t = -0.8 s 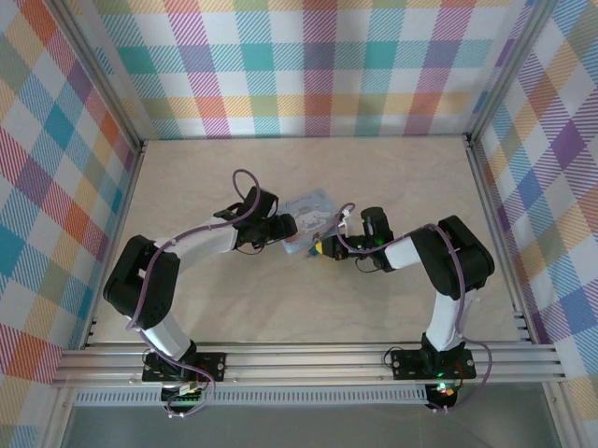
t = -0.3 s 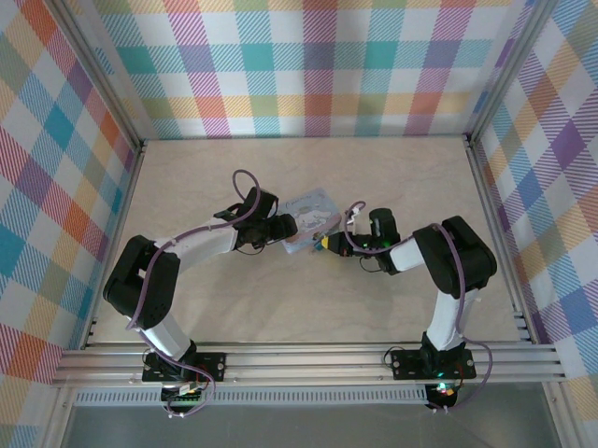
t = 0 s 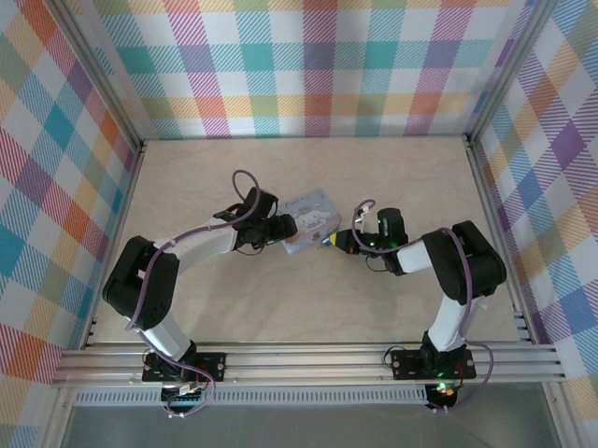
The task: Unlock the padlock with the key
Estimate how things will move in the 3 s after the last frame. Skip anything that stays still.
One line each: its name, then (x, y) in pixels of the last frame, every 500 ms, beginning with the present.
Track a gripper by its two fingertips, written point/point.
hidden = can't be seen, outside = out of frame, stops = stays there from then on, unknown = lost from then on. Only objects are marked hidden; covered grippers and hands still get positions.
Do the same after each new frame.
robot's left gripper: (270, 238)/(291, 230) (263, 229)/(288, 220) (234, 232)/(262, 221) (183, 238)/(217, 226) (177, 236)/(212, 230) (184, 231)/(217, 227) (192, 228)/(224, 227)
robot's right gripper: (331, 238)/(331, 238) (343, 237)/(343, 237) (358, 248)/(374, 249) (377, 240)/(408, 242) (395, 226)/(426, 227) (394, 219)/(424, 218) (395, 214)/(425, 214)

